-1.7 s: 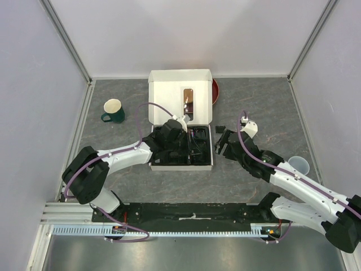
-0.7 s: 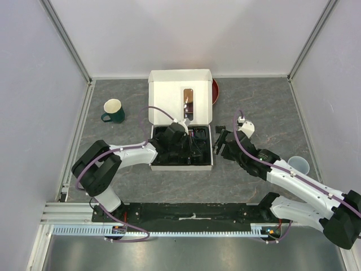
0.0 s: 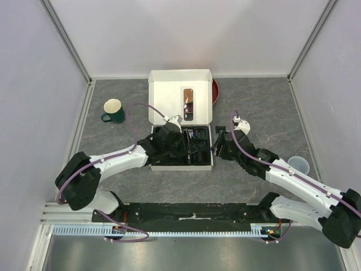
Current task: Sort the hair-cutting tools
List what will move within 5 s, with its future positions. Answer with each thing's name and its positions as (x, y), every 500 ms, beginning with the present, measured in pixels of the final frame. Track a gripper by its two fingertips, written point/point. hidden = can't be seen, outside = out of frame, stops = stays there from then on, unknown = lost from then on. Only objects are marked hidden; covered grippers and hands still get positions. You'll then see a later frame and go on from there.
black comb guard: hidden hidden hidden hidden hidden (232, 151) (231, 149) (229, 145) (226, 142) (218, 142) (216, 141)
robot's left gripper: (189, 150)/(197, 149) (173, 146)/(181, 144) (172, 151)/(179, 149) (170, 150)/(178, 149) (165, 151)/(179, 148) (163, 152)/(179, 149) (164, 151)/(180, 149) (168, 152)/(183, 150) (180, 149)/(193, 149) (203, 145)/(212, 149) (210, 140)/(216, 143)
robot's right gripper: (212, 148)/(223, 150) (205, 155)/(206, 155) (202, 157)/(202, 157) (202, 149)/(210, 149) (214, 137)/(233, 142) (228, 142)/(245, 149) (232, 147)/(246, 154) (235, 149)/(243, 154) (226, 137)/(233, 144) (216, 135)/(220, 143) (215, 134)/(219, 142)

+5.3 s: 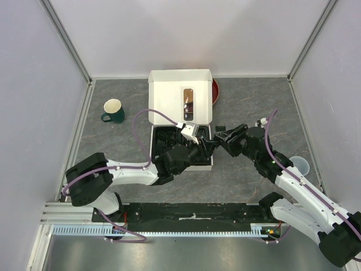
black comb guard: (215, 141) (215, 141) (200, 131) (186, 131) (190, 140) (195, 142) (197, 143) (199, 144) stops
robot's left gripper: (214, 140)/(218, 142) (217, 140)/(217, 140) (203, 132)/(203, 132) (188, 132)/(188, 132) (196, 142)/(196, 142) (198, 142)/(198, 142) (199, 143)/(199, 143) (197, 144)/(199, 144) (194, 143)/(199, 143) (193, 141)/(194, 141) (197, 145)/(197, 145)
robot's right gripper: (216, 134)/(220, 142) (216, 134)/(221, 142) (216, 131)/(227, 143) (221, 136)/(235, 145) (223, 137)/(239, 144) (223, 137)/(239, 144) (222, 138)/(238, 146) (221, 139)/(237, 146) (220, 139)/(236, 146) stops

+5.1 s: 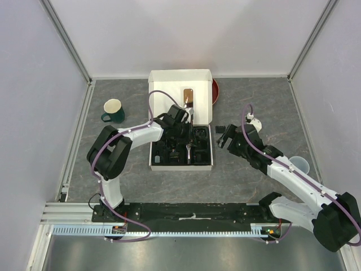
small black comb guard: (221, 129) (221, 129) (221, 129) (221, 129) (221, 129) (224, 130) (224, 133) (216, 133) (215, 137) (216, 138) (217, 138)
robot's left gripper: (197, 145)/(197, 145) (193, 138)/(194, 138) (170, 140)/(174, 140) (162, 147)/(168, 147) (161, 146)/(168, 146) (163, 145)/(169, 145) (173, 146)/(179, 147) (173, 137)/(186, 138) (181, 144)/(191, 146) (202, 147)/(210, 152) (213, 136)/(221, 140)
robot's right gripper: (218, 141)/(234, 148) (219, 142)/(236, 148) (220, 137)/(237, 140) (216, 131)/(232, 131) (219, 127)/(232, 128) (222, 130)/(231, 132) (224, 128)/(231, 133) (212, 128)/(218, 132) (213, 133)/(218, 136) (214, 133)/(219, 139) (218, 132)/(222, 139)

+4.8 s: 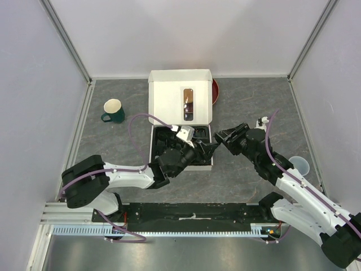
small black comb guard: (218, 138) (217, 138) (217, 137) (216, 136) (211, 130) (204, 128) (199, 128) (194, 128) (195, 129) (196, 131) (198, 132)
robot's left gripper: (210, 139)/(218, 143) (217, 136)/(221, 138) (222, 135)/(222, 135) (224, 136)/(224, 136) (216, 133)/(216, 133) (194, 128)/(194, 128) (197, 131)/(197, 131) (198, 130)/(198, 130) (200, 127)/(200, 127) (198, 131)/(198, 131) (199, 132)/(199, 132)
robot's right gripper: (217, 132)/(222, 139) (218, 131)/(222, 138) (220, 130)/(224, 137) (216, 126)/(225, 139) (218, 126)/(228, 138) (222, 126)/(233, 137) (218, 131)/(232, 141) (216, 135)/(231, 143) (215, 137)/(230, 145) stops

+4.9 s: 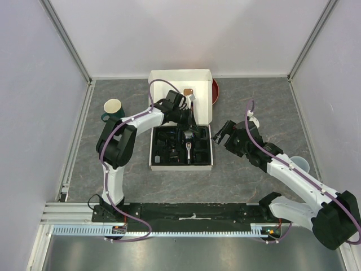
white clipper kit box with hinged lid: (180, 120) (180, 120) (180, 120) (180, 120) (180, 120) (180, 120) (180, 120) (180, 120) (180, 120) (180, 120) (180, 128)
robot's left gripper: (199, 132)/(199, 132) (193, 132)/(199, 132) (182, 128)/(190, 128) (164, 130)/(173, 129) (157, 131)/(166, 130) (155, 131)/(164, 130) (148, 130)/(158, 128) (132, 113)/(144, 107) (139, 106)/(146, 101) (145, 109)/(152, 105) (145, 112)/(151, 109)
robot's right gripper: (213, 138)/(228, 146) (214, 137)/(228, 145) (217, 137)/(218, 137) (203, 128)/(203, 128) (200, 127)/(200, 127) (201, 129)/(201, 129) (208, 113)/(213, 114) (227, 105)/(239, 110) (217, 108)/(226, 113) (208, 106)/(217, 111) (205, 103)/(213, 108)

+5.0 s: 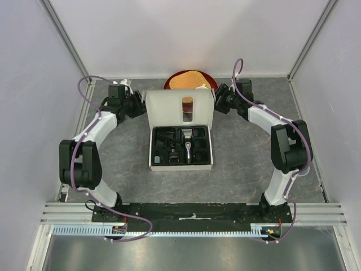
white clipper kit box with hinged lid: (180, 129) (180, 137) (180, 137) (179, 138) (179, 139) (179, 142) (179, 142) (179, 147) (179, 147) (180, 149) (180, 150)
robot's left gripper: (145, 112)/(151, 109) (143, 113)/(150, 109) (139, 123)/(144, 121) (144, 130)/(145, 129) (148, 133)/(148, 133) (147, 134)/(147, 134) (135, 125)/(138, 124) (137, 116)/(143, 113) (143, 125)/(149, 121) (145, 139)/(151, 135) (149, 145)/(155, 141)
robot's right gripper: (205, 102)/(212, 107) (207, 104)/(214, 109) (218, 114)/(227, 118) (210, 125)/(220, 127) (210, 126)/(220, 129) (213, 127)/(223, 130) (216, 112)/(227, 116) (198, 115)/(208, 115) (200, 133)/(210, 132) (204, 140)/(218, 140) (198, 143)/(213, 145)

